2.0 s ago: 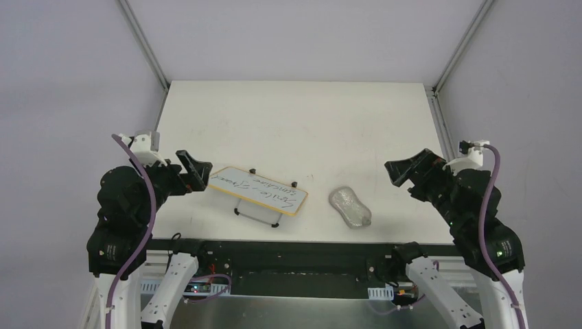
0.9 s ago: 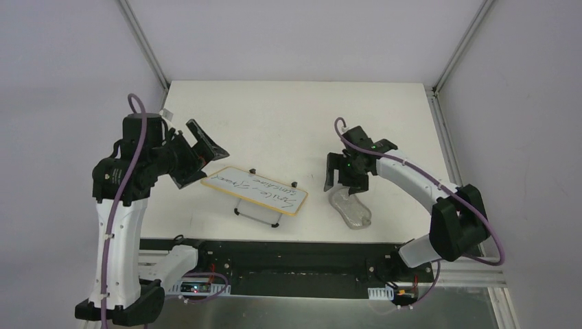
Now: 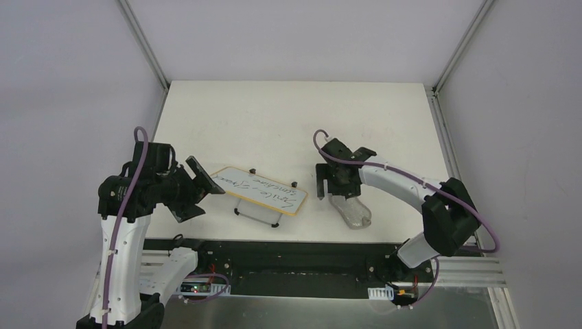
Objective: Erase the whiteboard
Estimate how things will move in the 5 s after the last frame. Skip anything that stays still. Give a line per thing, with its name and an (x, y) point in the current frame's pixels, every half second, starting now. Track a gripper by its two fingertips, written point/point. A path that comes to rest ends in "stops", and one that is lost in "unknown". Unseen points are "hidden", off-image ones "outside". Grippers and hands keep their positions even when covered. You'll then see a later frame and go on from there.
yellow-framed whiteboard: (256, 192) (256, 192) (256, 192) (256, 192) (256, 192) (256, 192) (256, 190) (263, 183) (266, 176) (263, 173) (257, 173)
left gripper: (225, 193)/(205, 213) (209, 217)/(196, 230) (218, 221)/(204, 233) (220, 218)/(206, 231) (221, 215)/(206, 229) (220, 213)/(206, 227) (220, 212)/(206, 226) (224, 205)/(207, 223) (235, 183)/(218, 206) (241, 168)/(224, 191) (241, 165)/(220, 186)
right gripper: (320, 199)/(346, 199) (298, 170)/(318, 176) (286, 175)/(301, 181) (288, 182)/(302, 187) (291, 185)/(300, 188) (292, 185)/(297, 188) (293, 186)/(298, 189) (301, 185)/(305, 188) (303, 185)/(307, 189) (297, 186)/(302, 194) (288, 186)/(294, 202)

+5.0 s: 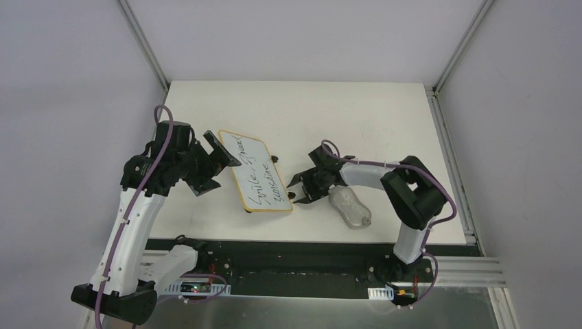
grey sponge eraser: (350, 207) (350, 207) (350, 207) (350, 207) (350, 207) (351, 208) (350, 209) (336, 207) (297, 198) (283, 200) (264, 202)
left gripper: (241, 164)/(220, 185) (243, 165)/(220, 186) (244, 162)/(224, 184) (244, 164)/(225, 187) (245, 168)/(225, 190) (245, 170)/(225, 191) (243, 170)/(225, 189) (240, 172)/(225, 186) (238, 177)/(226, 188) (241, 184)/(234, 190) (243, 185)/(239, 189)
right gripper: (287, 186)/(294, 203) (300, 175)/(318, 182) (328, 199)/(350, 200) (328, 201)/(349, 199) (324, 199)/(345, 196) (323, 200)/(344, 196) (328, 203)/(343, 199) (324, 196)/(331, 195) (286, 182)/(291, 183) (272, 185)/(277, 187) (250, 187)/(254, 190)

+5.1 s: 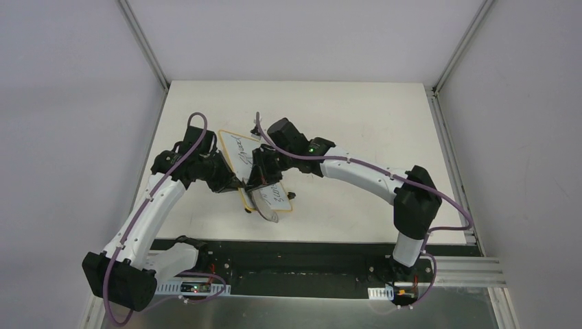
grey sponge eraser: (261, 203) (270, 207) (275, 208) (266, 211) (263, 214) (282, 216) (274, 211) (273, 201) (256, 196) (275, 193) (262, 185)
right gripper: (246, 187)/(250, 190) (256, 193)/(260, 195) (260, 195)/(264, 197) (249, 199)/(253, 202) (246, 202)/(250, 205) (268, 204)/(271, 207) (260, 199)/(263, 202) (258, 188)/(261, 191) (241, 182)/(244, 185) (263, 182)/(267, 184) (248, 172)/(252, 175)

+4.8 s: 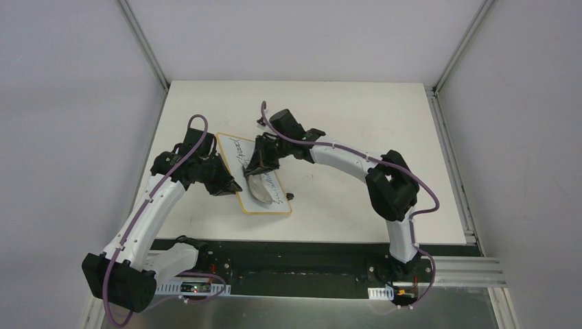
grey sponge eraser: (258, 185) (269, 184) (245, 177) (262, 176) (262, 183) (263, 185) (259, 190) (246, 193) (259, 190) (274, 195) (265, 191)
left gripper: (242, 190)/(236, 193) (242, 190)/(236, 193) (242, 191)/(236, 193) (242, 191)/(236, 194) (244, 187)/(233, 195) (239, 170)/(224, 184) (231, 167)/(224, 174) stops
right gripper: (245, 173)/(248, 175) (255, 170)/(259, 173) (231, 162)/(235, 165) (251, 163)/(254, 166) (249, 170)/(253, 173) (249, 172)/(253, 175) (243, 179)/(247, 181) (231, 177)/(235, 180) (244, 179)/(248, 182) (261, 183)/(265, 186) (252, 179)/(255, 182)

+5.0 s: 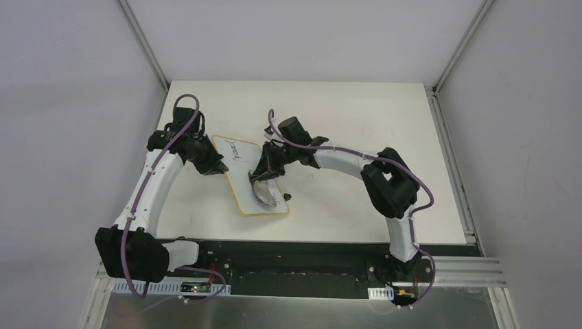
grey sponge eraser: (263, 190) (277, 185) (245, 174) (270, 173) (269, 171) (267, 168) (261, 166) (279, 184) (268, 192) (279, 208) (289, 214)
right gripper: (250, 178)/(254, 181) (266, 173)/(270, 175) (232, 162)/(235, 165) (260, 161)/(264, 164) (259, 159)/(262, 163) (257, 157)/(261, 161) (251, 155)/(255, 158) (268, 174)/(271, 177) (253, 181)/(257, 184) (264, 197)/(268, 199) (276, 203)/(280, 205)

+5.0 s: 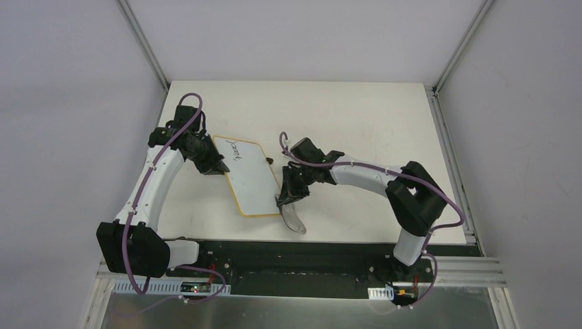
grey sponge eraser: (290, 214) (280, 208) (279, 202) (284, 200) (275, 197) (279, 191) (253, 167) (271, 167) (244, 161) (251, 159) (254, 158)
right gripper: (277, 204)/(281, 205) (267, 195)/(270, 197) (266, 189)/(270, 192) (272, 188)/(275, 192) (263, 185)/(267, 188) (269, 179)/(273, 183) (242, 155)/(245, 158) (263, 155)/(267, 159) (233, 148)/(237, 151) (241, 147)/(245, 150) (245, 145)/(248, 149)

